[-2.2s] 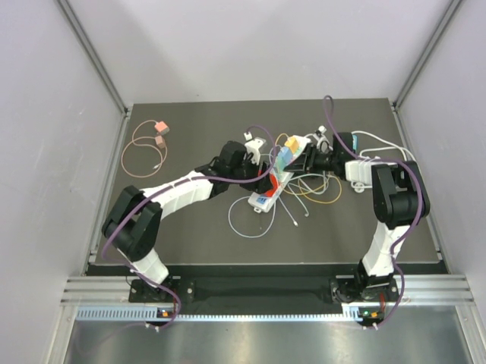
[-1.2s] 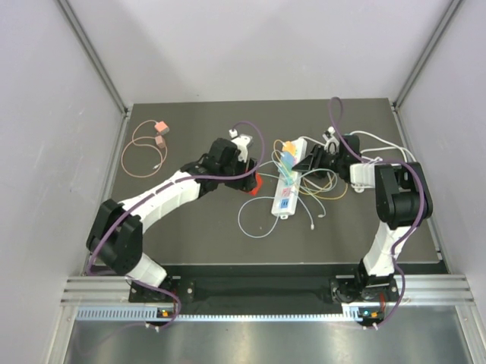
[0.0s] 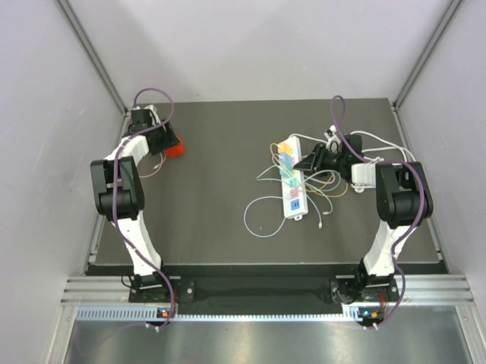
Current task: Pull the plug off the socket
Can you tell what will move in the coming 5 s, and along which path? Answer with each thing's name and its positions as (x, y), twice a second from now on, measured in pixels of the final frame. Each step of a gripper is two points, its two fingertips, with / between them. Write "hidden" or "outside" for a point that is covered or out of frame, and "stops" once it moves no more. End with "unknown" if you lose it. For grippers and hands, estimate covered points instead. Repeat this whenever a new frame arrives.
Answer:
white power strip: (292, 177) (294, 178) (295, 178) (296, 178) (296, 178) (297, 178) (297, 178) (298, 178) (298, 177) (299, 176) (303, 177)
red cube adapter: (173, 146) (172, 155) (172, 164) stops
teal charger plug: (286, 169) (287, 171) (287, 172) (287, 172) (288, 172) (289, 173) (289, 174) (291, 176) (291, 176) (285, 175) (273, 174)
robot's left gripper: (166, 149)/(179, 143) (152, 135)/(173, 127) (190, 162)/(205, 153) (245, 179)/(258, 173) (267, 179)/(282, 174) (278, 181)/(289, 177) (283, 177)/(293, 174) (288, 174)/(294, 171) (287, 173)/(293, 170) (286, 174)/(291, 171) (274, 175)/(280, 173)

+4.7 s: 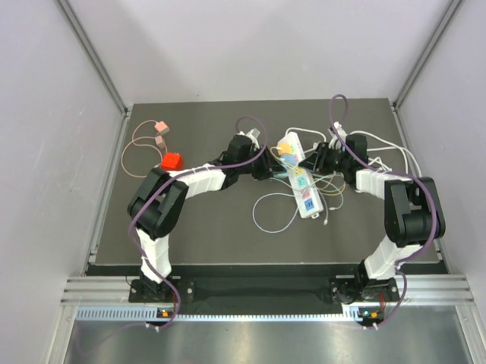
teal charger plug: (279, 174) (268, 174) (230, 156) (156, 85) (111, 75) hidden hidden (156, 157) stops
robot's left gripper: (280, 173)/(285, 170) (266, 175)/(272, 174) (229, 157)/(234, 155) (153, 88)/(162, 87) (107, 81)/(119, 78) (126, 100)/(136, 97) (153, 138)/(161, 134) (150, 158)/(160, 150) (148, 139)/(166, 127) (233, 165)/(248, 166) (260, 180)/(275, 186)

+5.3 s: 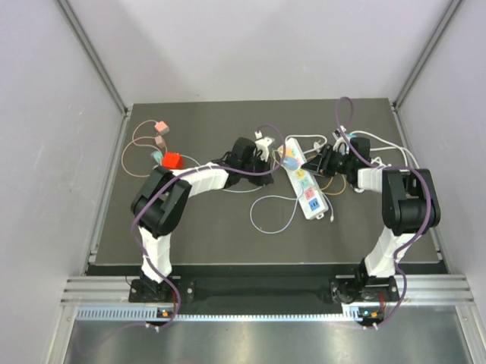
robot's left gripper: (272, 181)/(272, 181) (258, 180)/(258, 180) (199, 149)/(199, 149) (173, 135)/(173, 135) (160, 141)/(174, 131) (137, 134)/(158, 122) (208, 155)/(222, 148) (262, 180)/(274, 174) (282, 171)/(293, 164) (290, 165)/(300, 159) (289, 164)/(299, 160)

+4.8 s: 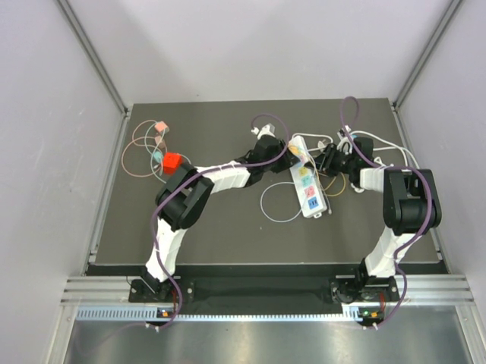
white power strip: (307, 177) (306, 177) (302, 180) (297, 181) (310, 179) (315, 175) stops
blue charger plug: (299, 160) (299, 161) (289, 164) (285, 164) (274, 169) (242, 156) (172, 119) (106, 102) (58, 103) (60, 104) hidden
yellow charger plug: (292, 151) (293, 150) (286, 153) (283, 153) (292, 154) (301, 150) stops
robot's left gripper: (292, 163)/(299, 161) (292, 161)/(298, 159) (286, 168)/(291, 165) (282, 167)/(288, 165) (274, 172)/(279, 170) (250, 169)/(256, 168) (177, 124)/(185, 121) (99, 111)/(109, 105) (37, 121)/(47, 111) (46, 121)/(58, 113) (140, 140)/(148, 136)
robot's right gripper: (305, 165)/(308, 167) (305, 165)/(308, 167) (303, 169)/(306, 170) (300, 170)/(303, 171) (312, 165)/(316, 166) (319, 162)/(323, 163) stops

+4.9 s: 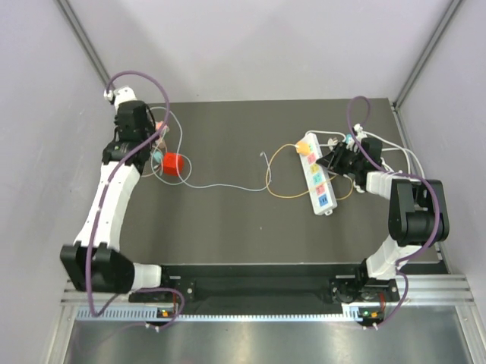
blue charger plug: hidden (154, 162) (144, 170) hidden (145, 171) (145, 171) (145, 171) (145, 171) hidden (145, 171) (145, 171)
robot's left gripper: (138, 134)/(146, 130) (147, 158)/(153, 153) (141, 156)/(157, 142) (194, 152)/(212, 146) (233, 182)/(250, 190) (251, 188)/(263, 201) (261, 190)/(262, 191) (230, 171)/(230, 171) (168, 151)/(168, 151) (155, 153)/(155, 153) (152, 156)/(169, 151)

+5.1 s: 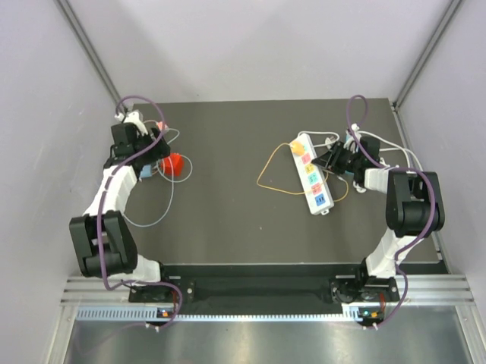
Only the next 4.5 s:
white power strip: (313, 174) (311, 174) (306, 176) stops
yellow charger plug: (297, 148) (295, 149) (286, 153) (281, 156) (280, 157) (277, 156) (270, 154) (232, 145) (177, 131) (156, 141)
robot's left gripper: (151, 155)/(170, 148) (192, 148)/(208, 141) (256, 158)/(271, 147) (269, 159)/(280, 151) (277, 159)/(283, 154) (278, 158)/(282, 153) (270, 158)/(273, 153) (236, 147)/(241, 144) (175, 132)/(180, 128) (153, 140)/(158, 135)
robot's right gripper: (314, 162)/(317, 163) (311, 162)/(315, 164) (303, 164)/(307, 164) (299, 165)/(303, 165) (298, 165)/(302, 165) (299, 165)/(304, 165) (302, 164)/(306, 164) stops

